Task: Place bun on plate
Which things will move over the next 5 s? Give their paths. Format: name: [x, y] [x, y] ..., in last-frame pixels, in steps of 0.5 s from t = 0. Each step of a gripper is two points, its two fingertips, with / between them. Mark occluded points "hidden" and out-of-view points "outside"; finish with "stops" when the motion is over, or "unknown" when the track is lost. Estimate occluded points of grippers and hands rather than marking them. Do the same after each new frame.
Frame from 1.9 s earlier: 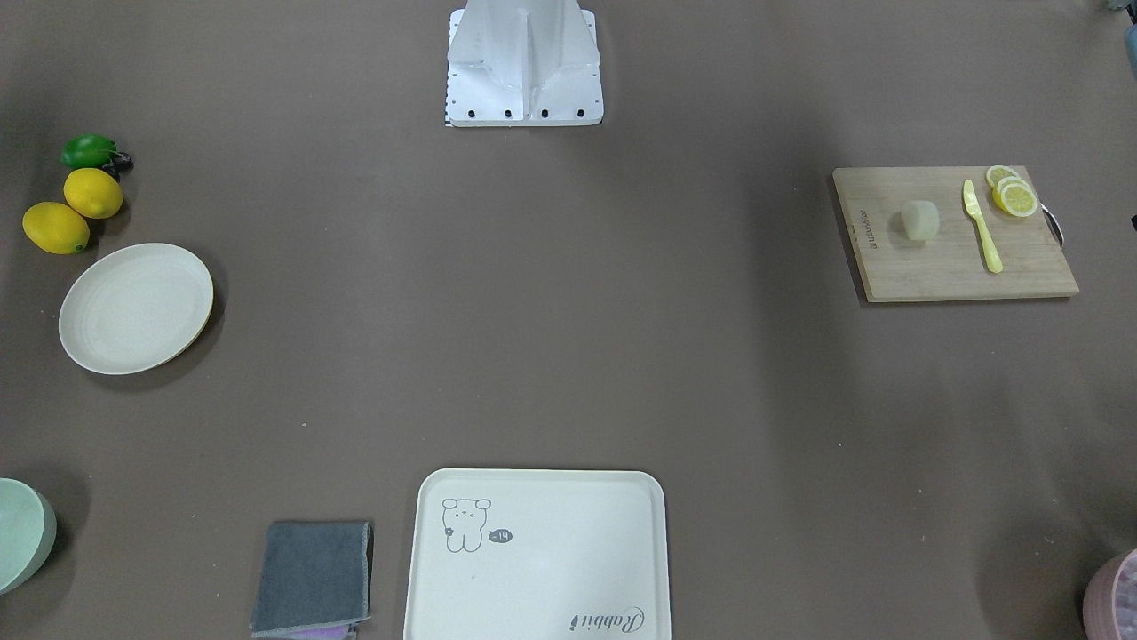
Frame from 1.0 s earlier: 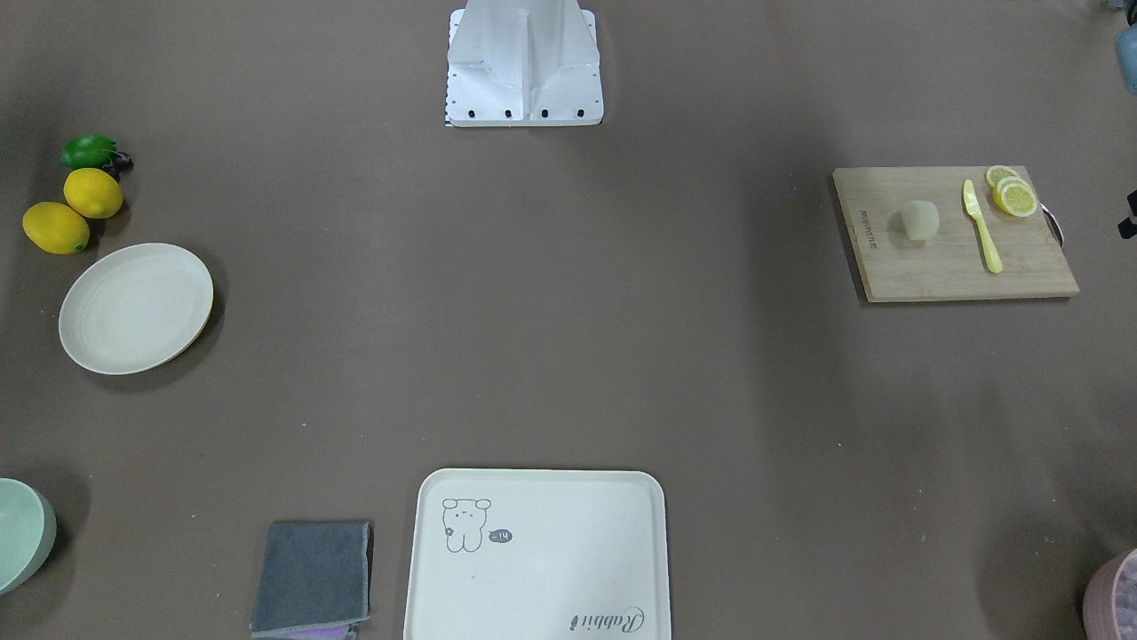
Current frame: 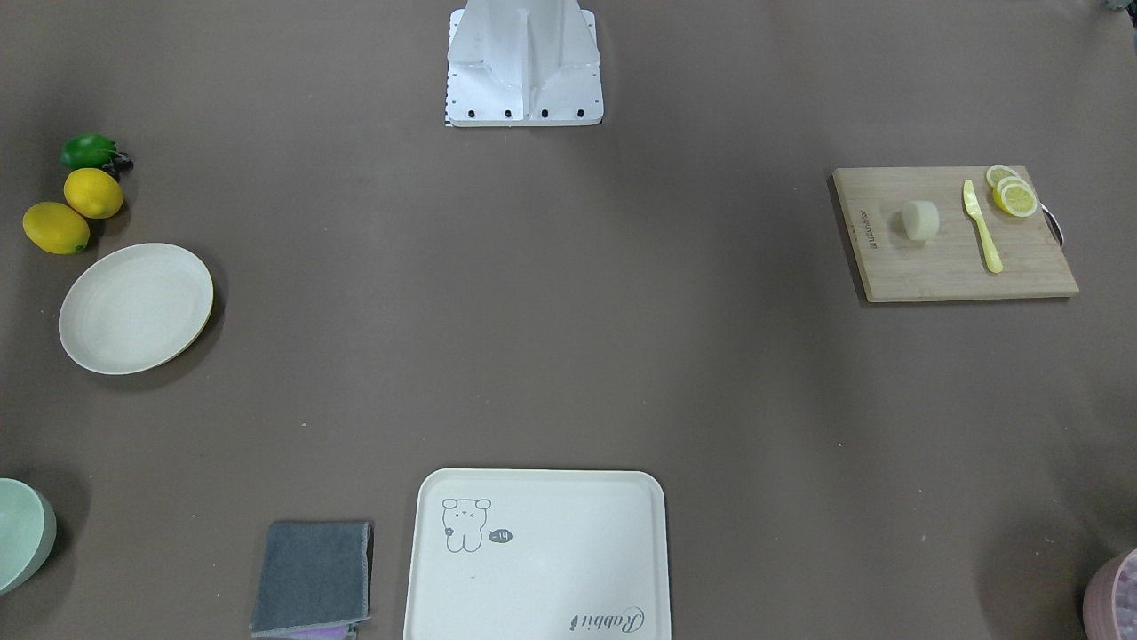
round cream plate: [137, 308] [137, 308] [137, 308] [137, 308] [137, 308] [133, 308] [135, 304] [166, 289] [301, 302] [448, 318] [485, 304]
robot's left gripper: outside outside/[1124, 266] outside/[1099, 266] outside/[1092, 259] outside/[1091, 258] outside/[1092, 256] outside/[1090, 252] outside/[1089, 253] outside/[1087, 253] outside/[1072, 254] [1127, 286]/[1053, 257]
robot's right gripper: outside outside [27, 306]/outside [56, 318]/[7, 326] [82, 304]/[39, 311] [84, 295]/[63, 299] [91, 297]/[80, 299] [103, 295]/[98, 296] [190, 303]/[187, 303] [389, 305]/[386, 305] [490, 257]/[487, 257]

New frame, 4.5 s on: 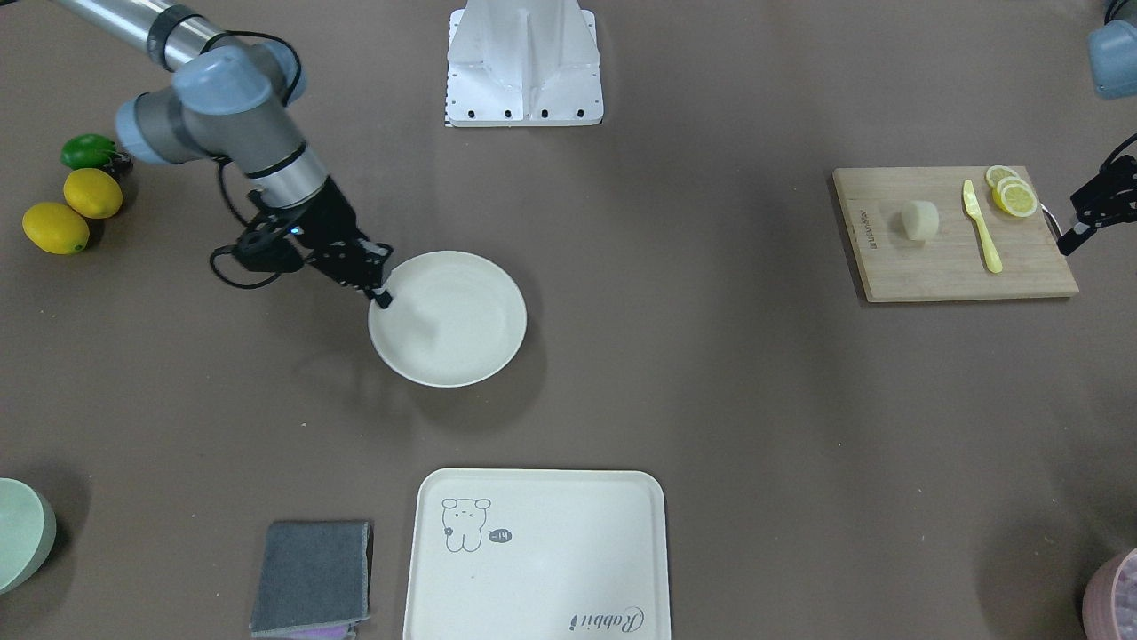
round cream plate: [448, 318] [485, 304] [523, 290] [551, 279] stops
small pale bun: [920, 220] [920, 220] [920, 220] [920, 220] [920, 220] [922, 220] [925, 219] [882, 227] [821, 238] [761, 249] [682, 256]
robot's left gripper: outside/[1072, 254] [1127, 286]/[1053, 257] [1108, 287]/[1037, 261] [1051, 270]/[987, 254] [1008, 238]/[951, 226] [957, 237]/[904, 228] [950, 232]/[908, 225] [930, 229]/[917, 227] [885, 220]/[878, 218] [781, 255]/[775, 253] [668, 266]/[662, 264]
robot's right gripper: [389, 305]/[386, 305] [490, 257]/[487, 257] [503, 265]/[466, 263] [421, 285]/[356, 279] [232, 301]/[158, 303] [91, 281]/[14, 289] [79, 279]/[1, 287] [78, 279]/outside [75, 279]/outside [46, 277]/outside outside

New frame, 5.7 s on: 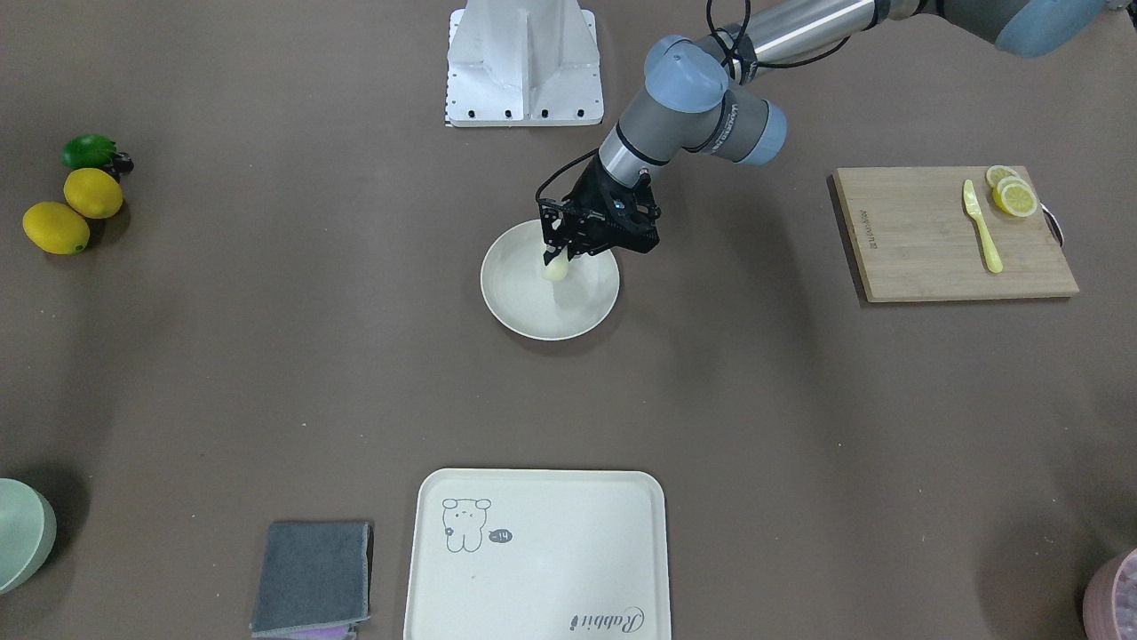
small pale bun: [556, 263] [545, 271] [535, 279] stops
robot's left gripper: [558, 266]/[548, 264] [569, 270]/[528, 258] [589, 262]/[533, 247] [717, 267]/[650, 252] [980, 297]/[897, 277] outside/[1097, 243] outside stops

